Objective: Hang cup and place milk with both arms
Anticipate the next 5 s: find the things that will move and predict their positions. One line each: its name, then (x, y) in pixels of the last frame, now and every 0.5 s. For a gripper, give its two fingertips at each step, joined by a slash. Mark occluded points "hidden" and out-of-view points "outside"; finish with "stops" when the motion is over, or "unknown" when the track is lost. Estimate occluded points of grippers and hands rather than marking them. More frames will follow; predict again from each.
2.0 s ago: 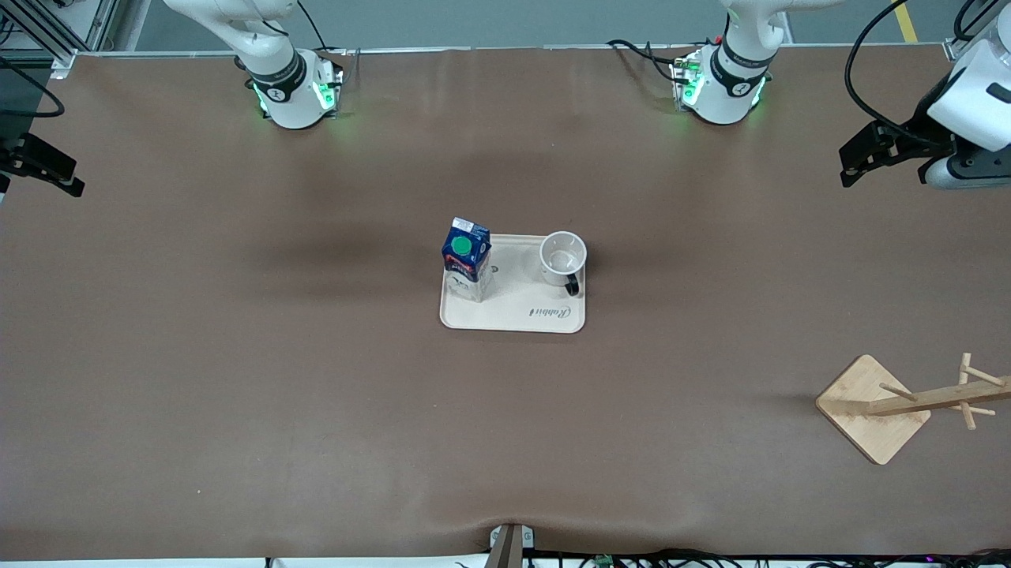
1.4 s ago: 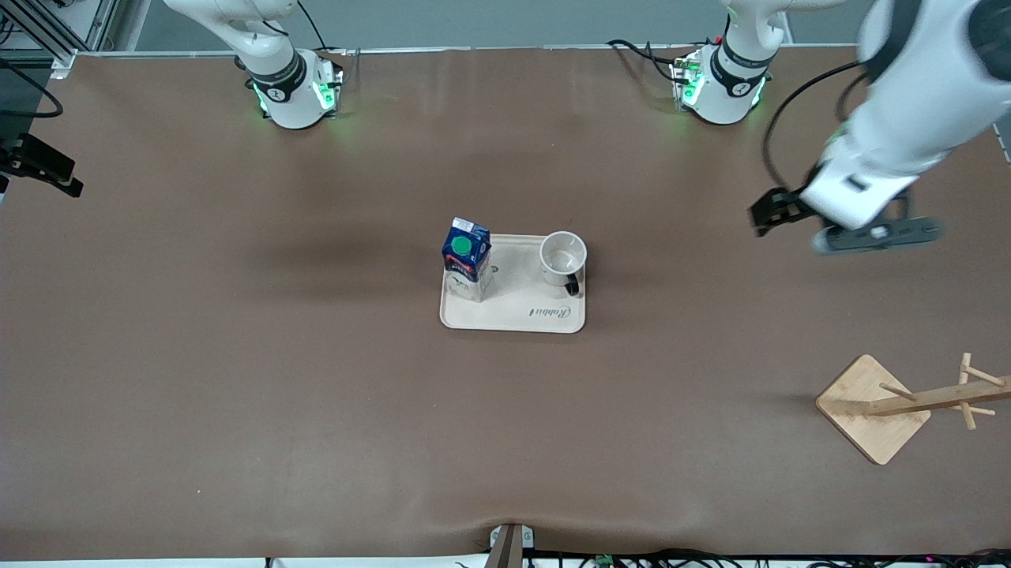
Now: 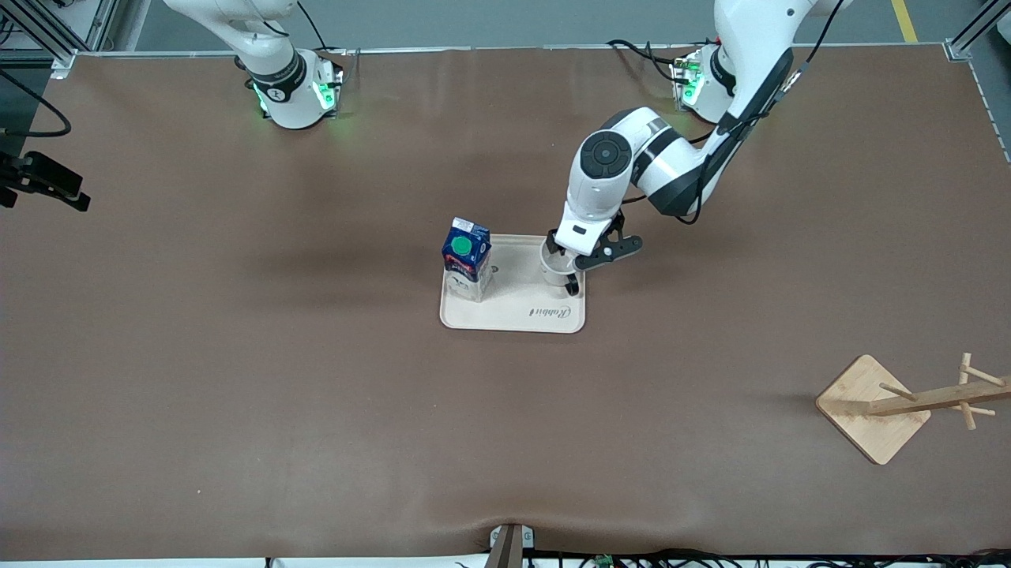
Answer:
blue and white milk carton: (466, 259) (466, 259) (466, 259) (466, 259) (466, 259) (466, 259) (468, 261) (470, 263) (472, 265) (452, 268) (413, 270)
white smiley mug: (562, 259) (562, 259) (553, 254) (564, 273) (631, 296) (750, 316) (839, 319) (898, 322) (917, 325) (932, 328) (943, 330)
robot's left gripper: (561, 251)/(600, 237) (563, 244)/(590, 234) (571, 246)/(575, 245) (578, 263)/(581, 262) (652, 286)/(656, 284) (780, 306)/(784, 305) (874, 315)/(878, 314) (950, 309)/(954, 309) (950, 314)/(953, 313) (953, 322)/(956, 321) (968, 321)/(970, 321)
robot's right gripper: (18, 202)/(85, 205) (76, 256)/(134, 257) (85, 260)/(142, 261) (143, 262)/(189, 265) (263, 243)/(308, 255) (383, 231)/(429, 247) (418, 235)/(462, 253) (440, 237)/(482, 256) (449, 241)/(480, 256) (458, 241)/(484, 255) (390, 253)/(417, 267)

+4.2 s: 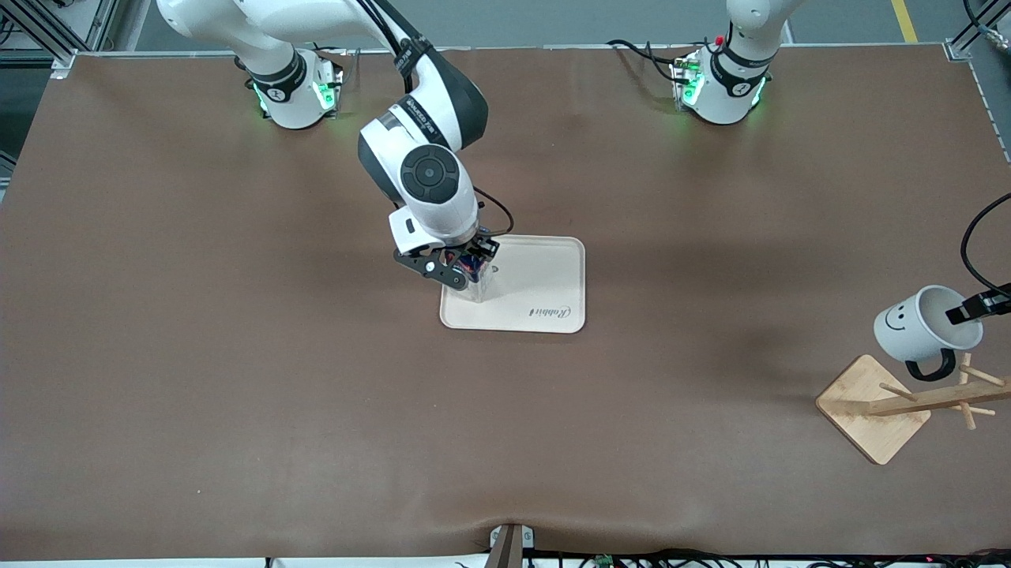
blue and white milk carton: (472, 267) (433, 269) (381, 274) (312, 282) (242, 291) (200, 296) (198, 295) (196, 293) stops
white smiley mug: (926, 327) (937, 329) (944, 339) (945, 361) (947, 383) (947, 395) (946, 392) (945, 388) (946, 374) stops
robot's left gripper: (952, 317)/(955, 316) (960, 321)/(963, 321) (968, 323)/(971, 322) (977, 325)/(980, 324) (972, 330)/(982, 328) (985, 326)/outside (976, 270)/outside (946, 253)/(1005, 244) (899, 221)/(969, 214) (869, 184)/(939, 179) (852, 174)/(920, 171)
robot's right gripper: (452, 243)/(479, 255) (434, 246)/(460, 262) (313, 260)/(343, 272) (172, 285)/(200, 290) (156, 297)/(184, 298) (159, 293)/(187, 296) (155, 290)/(183, 294) (155, 290)/(183, 293) (157, 287)/(195, 292) stops

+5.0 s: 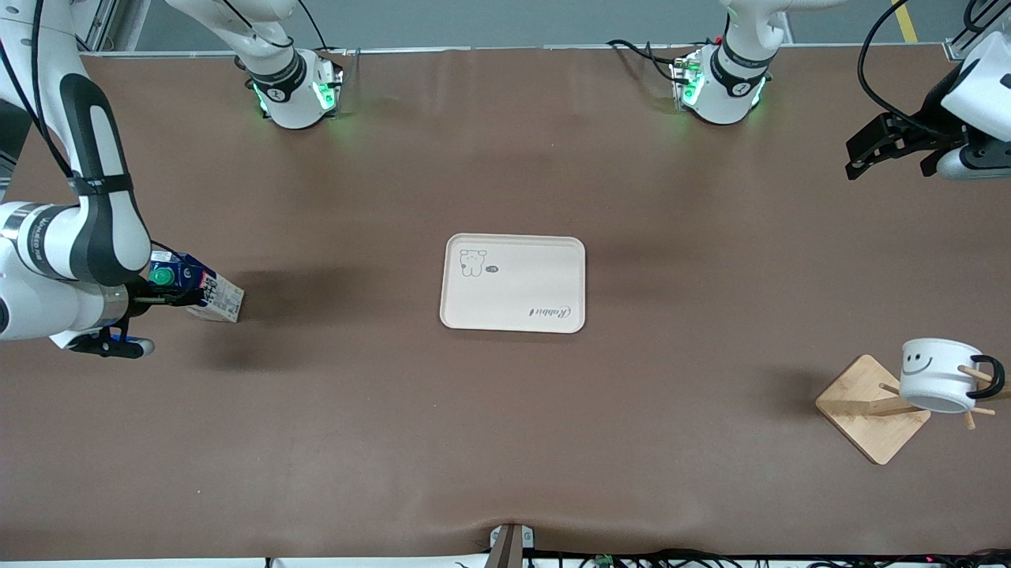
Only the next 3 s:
robot's right gripper: (155, 287)/(199, 292) (155, 287)/(199, 292) (130, 295)/(177, 301) (42, 335)/(101, 341) (35, 283)/(104, 282) (46, 212)/(112, 213) (53, 204)/(120, 199)

